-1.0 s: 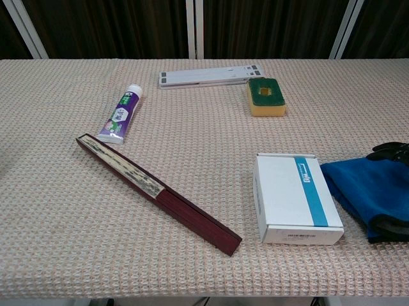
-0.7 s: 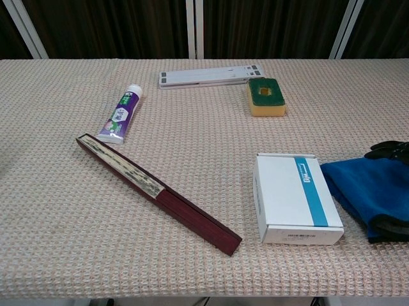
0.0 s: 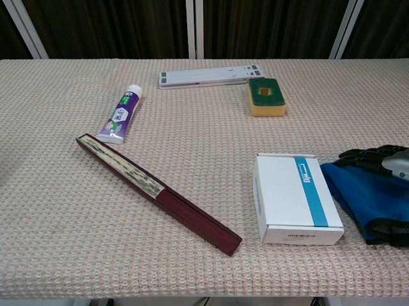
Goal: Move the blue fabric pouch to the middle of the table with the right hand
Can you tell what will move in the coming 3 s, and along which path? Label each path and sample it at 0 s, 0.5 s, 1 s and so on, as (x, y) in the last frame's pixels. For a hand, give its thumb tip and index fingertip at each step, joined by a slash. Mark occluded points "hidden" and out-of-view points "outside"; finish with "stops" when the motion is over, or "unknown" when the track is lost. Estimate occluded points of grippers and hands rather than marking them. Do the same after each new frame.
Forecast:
blue fabric pouch: (377, 201) (391, 198) (405, 165) (313, 61) (226, 97) (210, 117) (210, 117)
right robot hand: (376, 230)/(334, 164) (383, 215)/(360, 180) (401, 185)/(376, 149) (281, 78)/(265, 40) (216, 103)/(189, 54) (215, 106)/(177, 37) outside

